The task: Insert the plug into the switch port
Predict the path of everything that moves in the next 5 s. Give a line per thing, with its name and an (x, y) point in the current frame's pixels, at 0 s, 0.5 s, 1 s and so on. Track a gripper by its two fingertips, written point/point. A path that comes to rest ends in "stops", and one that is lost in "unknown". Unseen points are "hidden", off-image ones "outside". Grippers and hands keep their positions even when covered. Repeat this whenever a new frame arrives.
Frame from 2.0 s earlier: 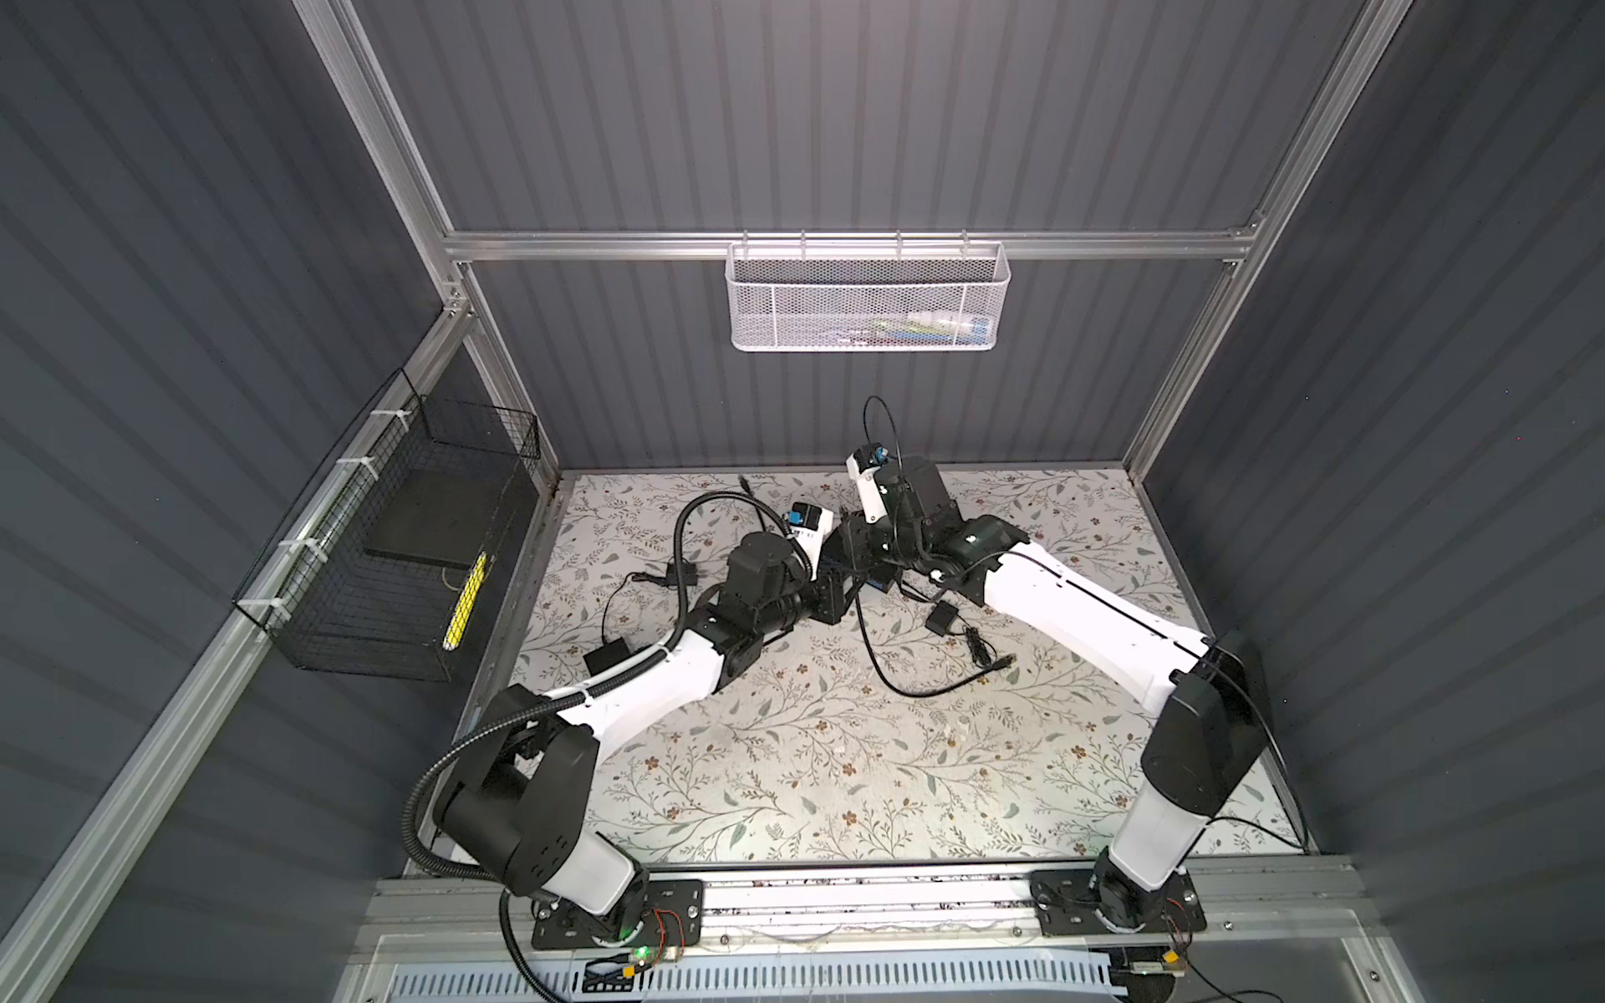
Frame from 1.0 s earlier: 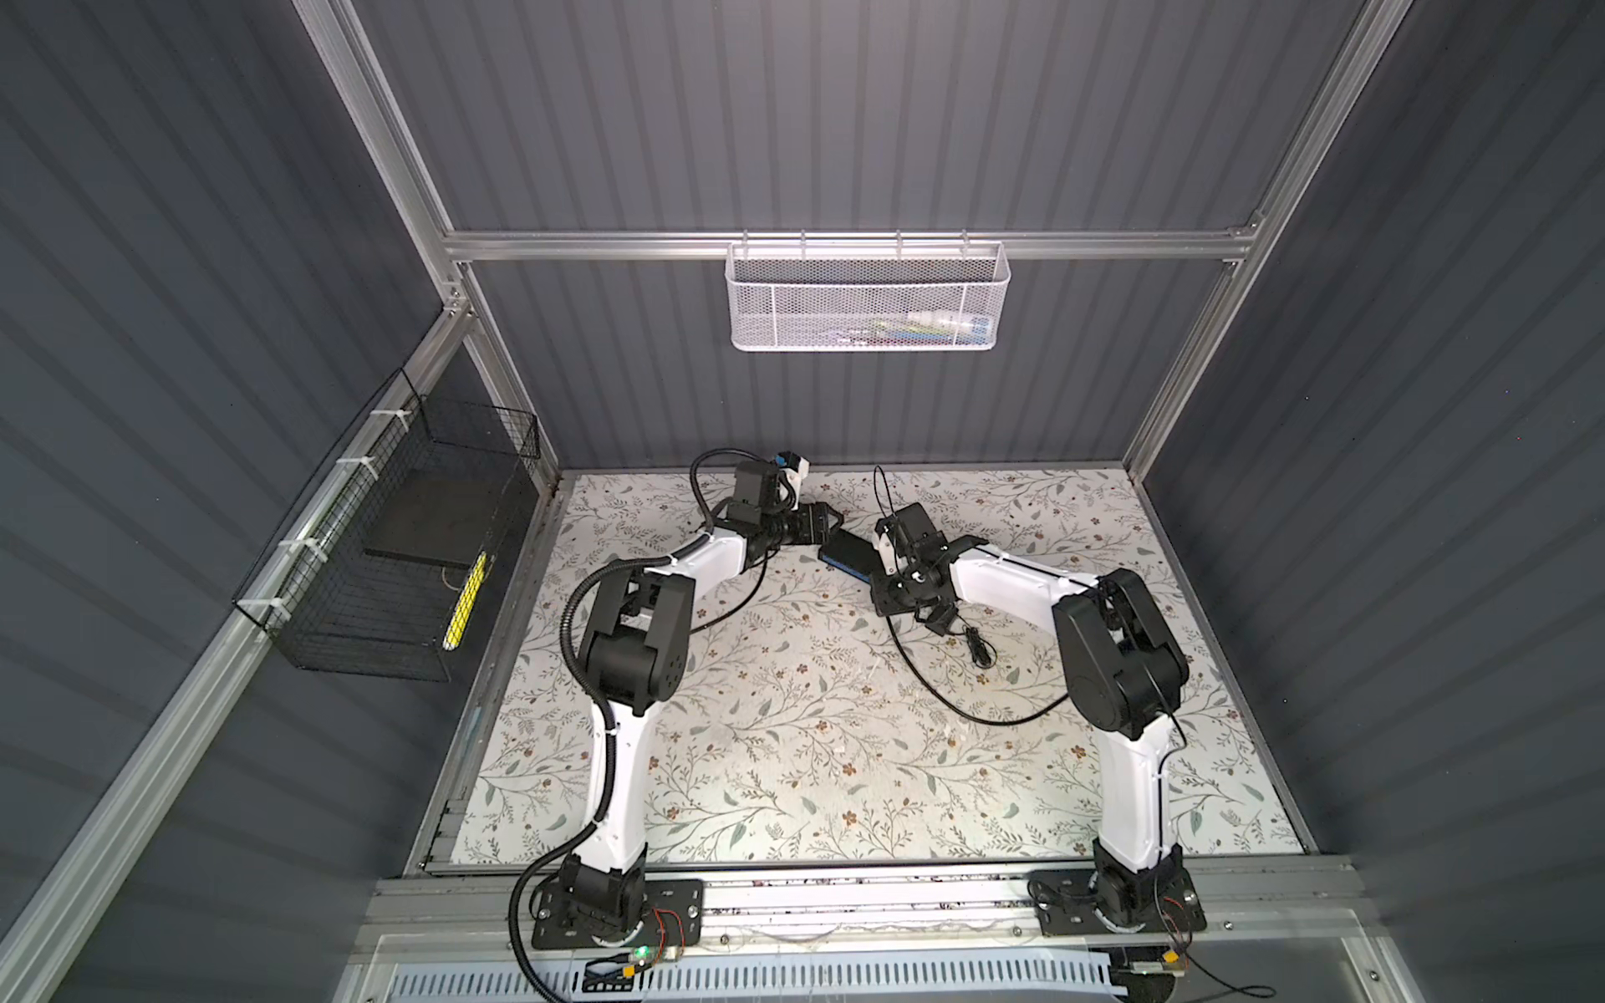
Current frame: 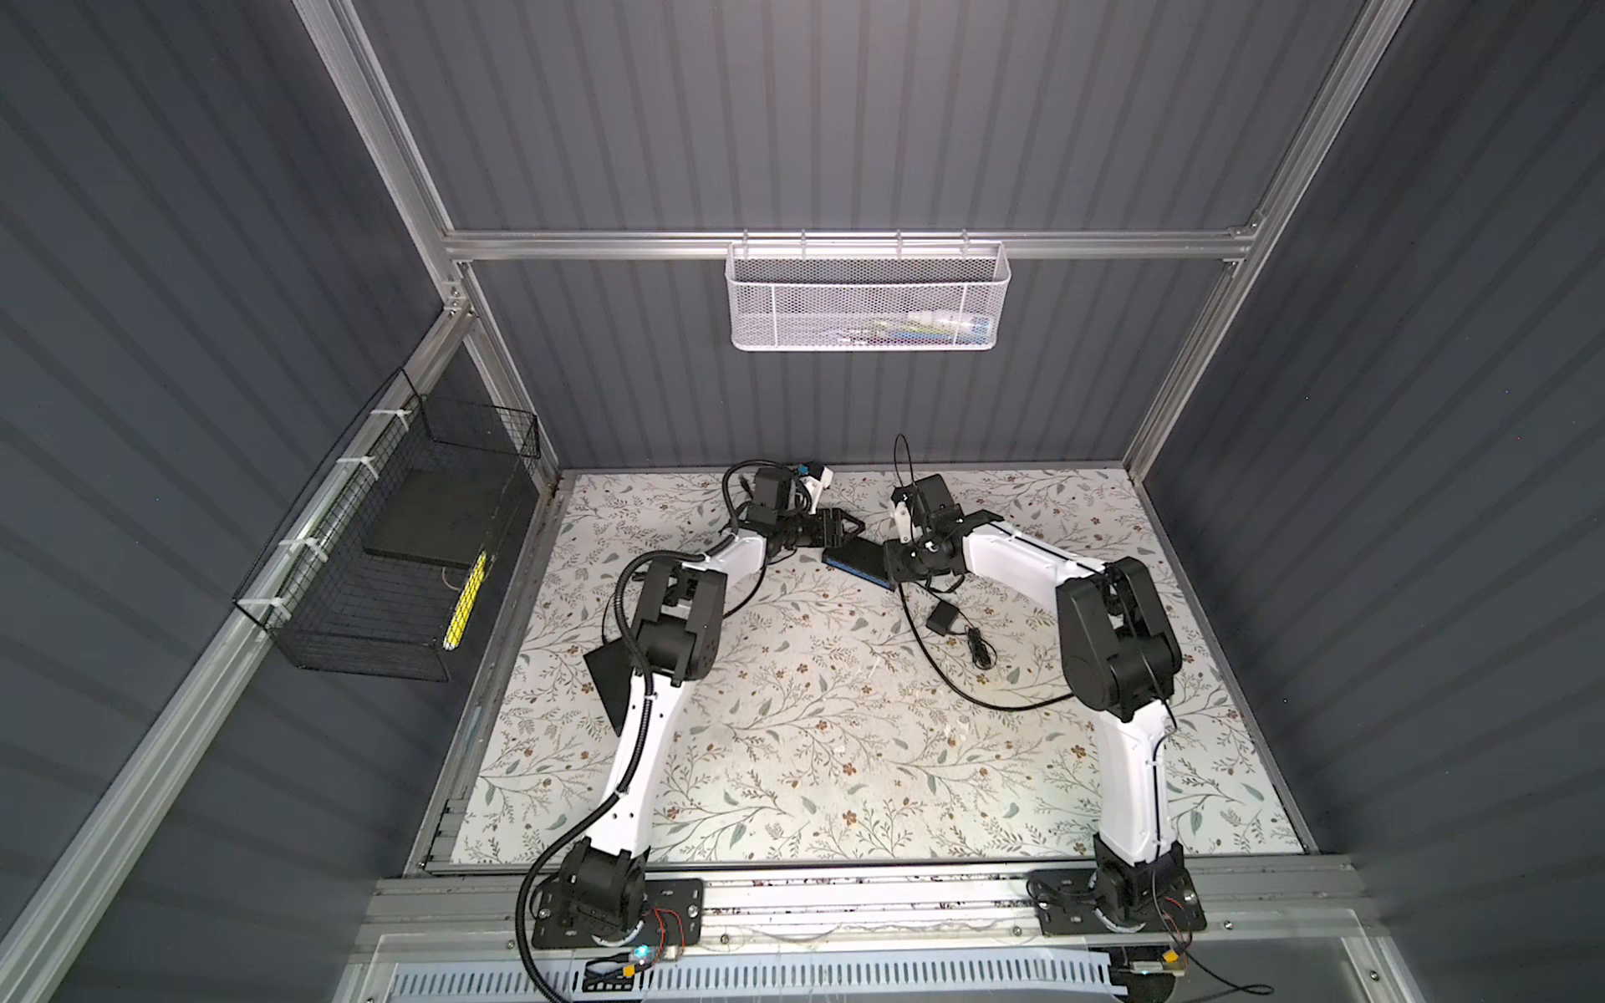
left gripper: (868, 529)/(865, 522) (847, 551)/(846, 537) (844, 542)/(844, 529) (858, 524)/(858, 517) (856, 540)/(856, 532) (849, 544)/(849, 537) (848, 531)/(848, 523) (852, 531)/(852, 523) (855, 541)/(855, 533) (853, 554)/(853, 547) (851, 562)/(853, 555)
right gripper: (893, 579)/(903, 579) (896, 579)/(906, 579) (906, 574)/(916, 574) (918, 574)/(928, 574) (910, 568)/(920, 568) (905, 567)/(915, 567) (897, 585)/(907, 582) (884, 616)/(894, 610) (879, 640)/(888, 632) stops

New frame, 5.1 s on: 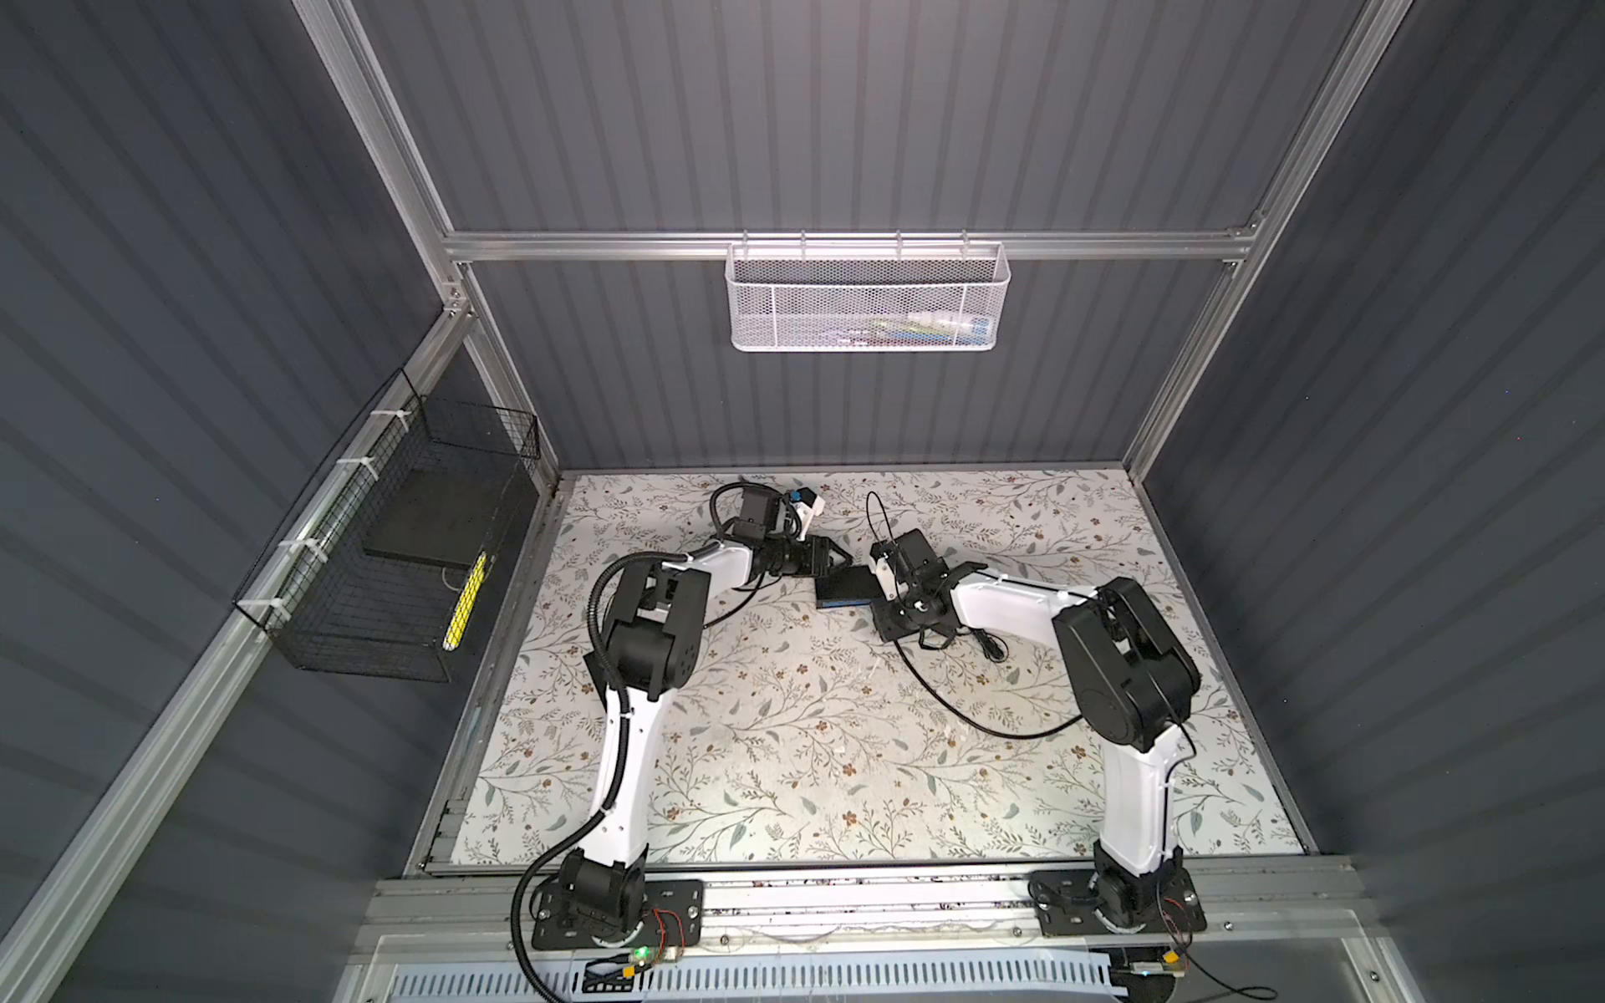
left gripper: (850, 564)/(853, 557) (850, 564)/(853, 557) (850, 566)/(853, 558) (853, 558)/(855, 551) (858, 546)/(859, 538) (863, 533)/(864, 526) (869, 536)/(869, 529) (873, 554)/(875, 547) stops

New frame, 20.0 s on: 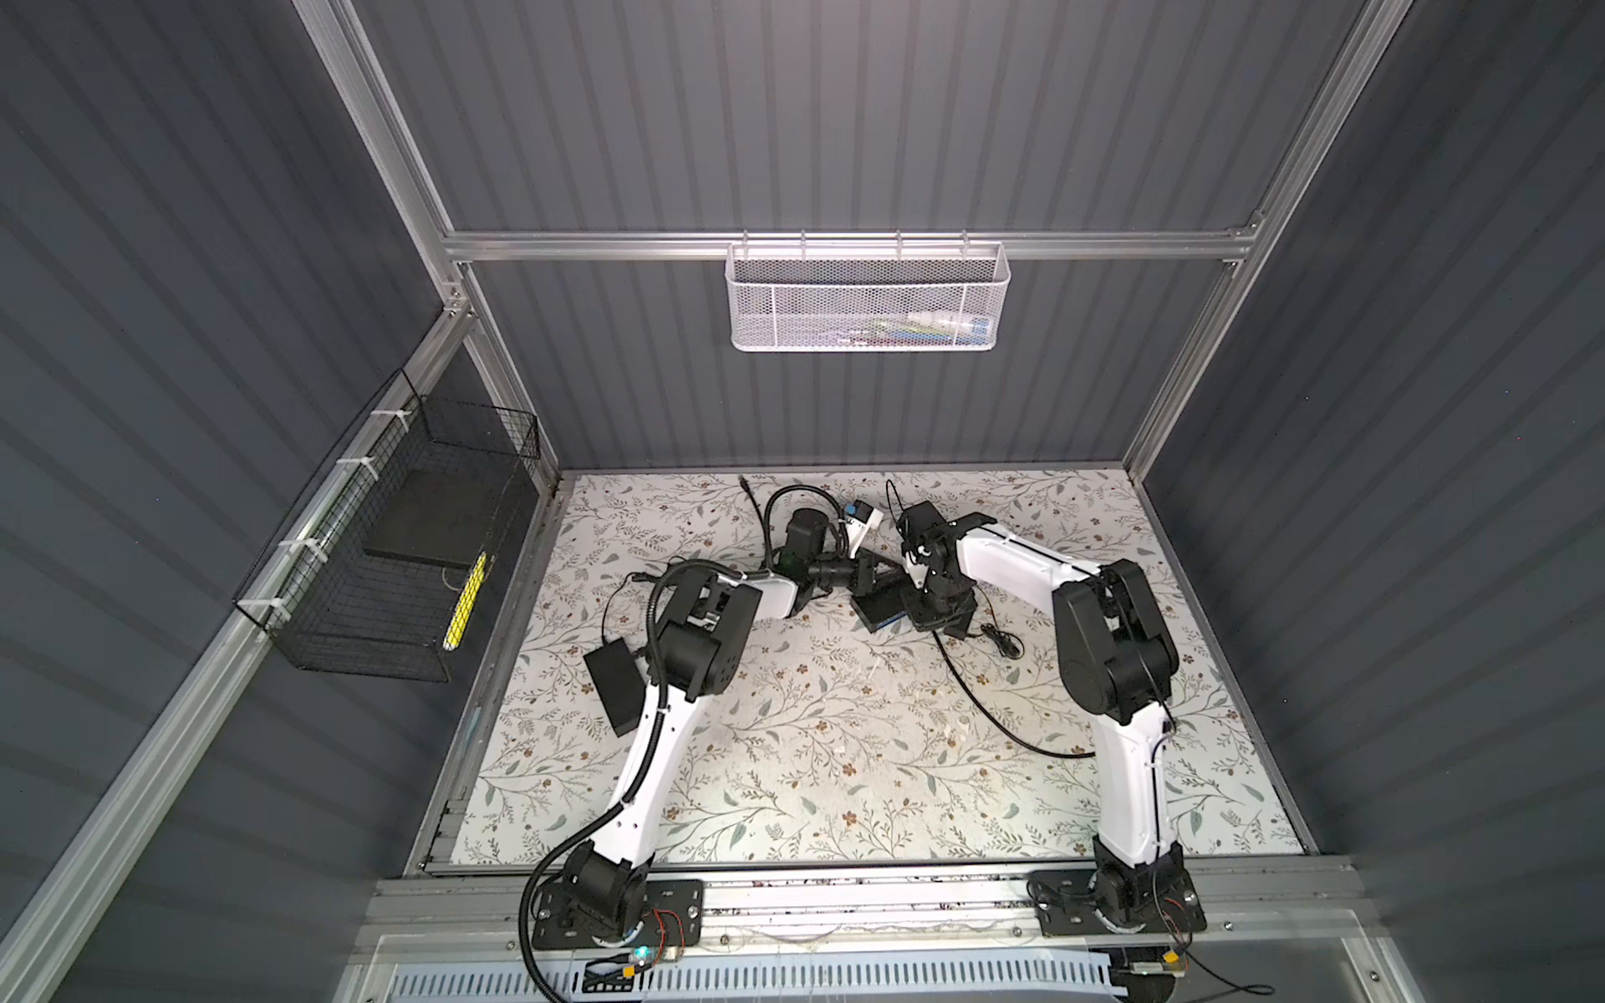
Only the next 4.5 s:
left gripper: (895, 582)/(898, 574) (893, 579)/(895, 572) (888, 572)/(890, 564) (879, 547)/(880, 537) (794, 549)/(792, 518) (714, 593)/(710, 545) (700, 635)/(698, 592) (695, 648)/(693, 609) stops
right gripper: (925, 632)/(935, 627) (925, 627)/(935, 622) (918, 619)/(928, 614) (943, 627)/(932, 591) (1000, 607)/(993, 561) (1041, 611)/(1047, 571) (1044, 626)/(1051, 588) (1041, 628)/(1048, 591) stops

